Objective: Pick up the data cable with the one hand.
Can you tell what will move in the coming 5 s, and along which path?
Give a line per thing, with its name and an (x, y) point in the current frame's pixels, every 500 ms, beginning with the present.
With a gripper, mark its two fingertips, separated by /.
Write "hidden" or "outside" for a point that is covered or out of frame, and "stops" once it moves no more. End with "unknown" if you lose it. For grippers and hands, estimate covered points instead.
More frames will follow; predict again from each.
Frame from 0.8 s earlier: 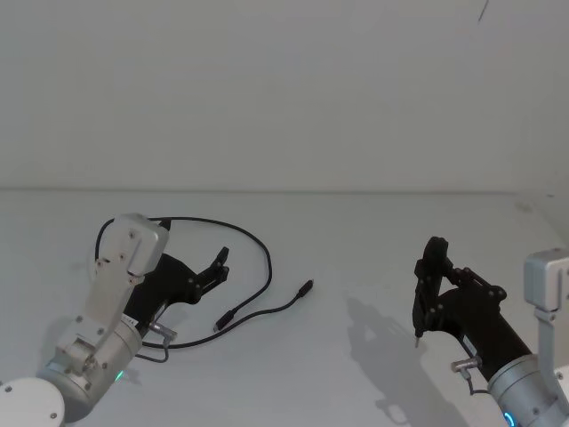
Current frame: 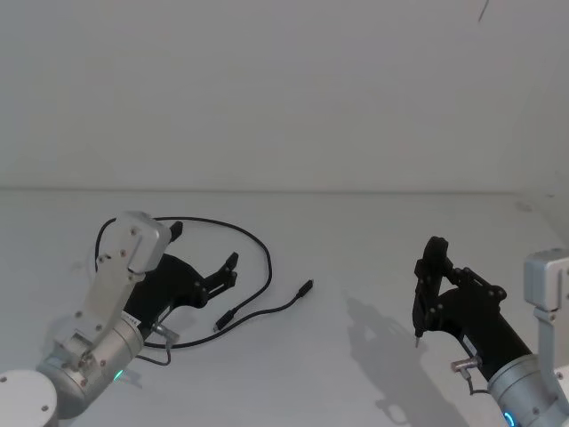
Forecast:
black data cable: (199, 281) (199, 281) (199, 281) (199, 281) (199, 281) (199, 281) (199, 281) (201, 277) (204, 271) (207, 264) (219, 269)
left gripper: (179, 223)/(235, 254) (196, 256)/(245, 289) (205, 285)/(246, 322) (210, 303)/(246, 341) (219, 307)/(254, 345) (231, 304)/(259, 333) (241, 305)/(255, 320) (249, 299)/(256, 308) (256, 287)/(261, 294) (262, 274)/(266, 281) (267, 278)/(270, 286)

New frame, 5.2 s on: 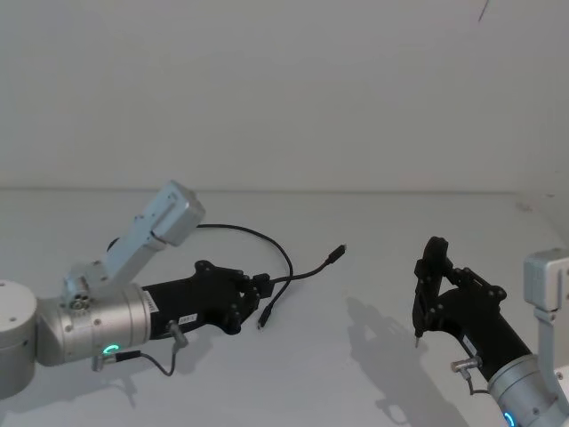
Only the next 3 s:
black screwdriver: (428, 285) (425, 282) (397, 260) (389, 238) (382, 215) (375, 198) (371, 193)
left gripper: (269, 280)/(271, 288) (257, 283)/(259, 291) (253, 285)/(255, 293) stops
right gripper: (421, 263)/(442, 254) (419, 261)/(439, 252) (392, 236)/(413, 229) (386, 213)/(406, 206) (379, 190)/(400, 183) (373, 172)/(394, 166) (369, 166)/(390, 160)

